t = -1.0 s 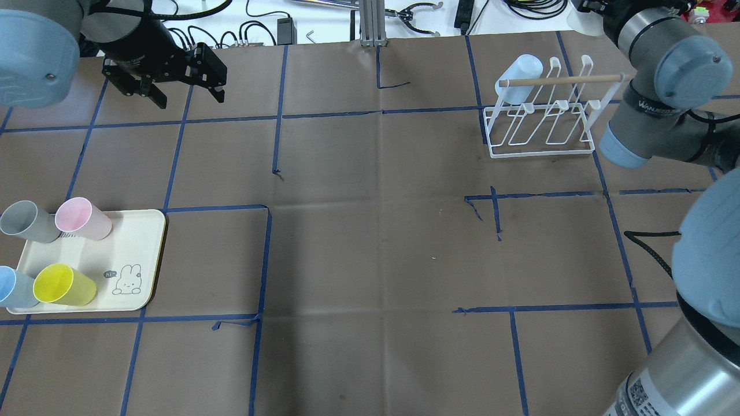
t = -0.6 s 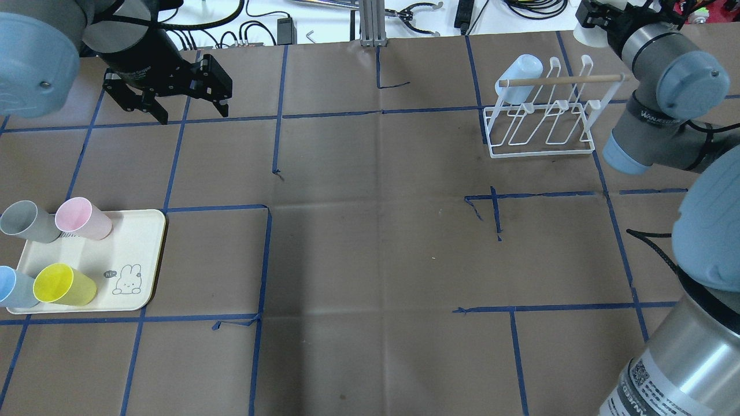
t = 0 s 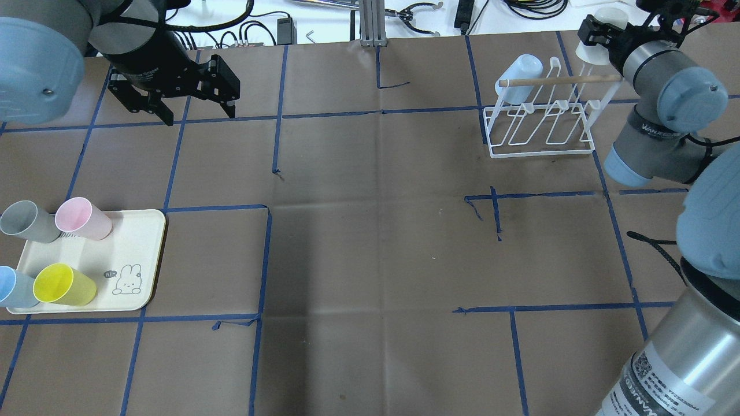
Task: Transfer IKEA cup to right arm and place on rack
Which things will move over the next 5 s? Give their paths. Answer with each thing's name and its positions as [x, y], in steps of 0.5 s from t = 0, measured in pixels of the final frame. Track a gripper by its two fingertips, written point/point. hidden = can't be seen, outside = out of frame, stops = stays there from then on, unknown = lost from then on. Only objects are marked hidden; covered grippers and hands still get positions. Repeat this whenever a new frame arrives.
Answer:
white cup: [600, 37] [596, 47] [587, 61] [577, 75] [577, 75] [577, 75] hidden hidden hidden hidden hidden
robot's right gripper: [590, 19]/[620, 23] [584, 34]/[613, 39] [582, 31]/[623, 38] [590, 14]/[633, 21] [583, 5]/[629, 13] [543, 43]/[590, 52] [513, 94]/[561, 102] [508, 137]/[562, 144] [504, 143]/[563, 147] [499, 147]/[560, 147] [500, 148]/[561, 147]

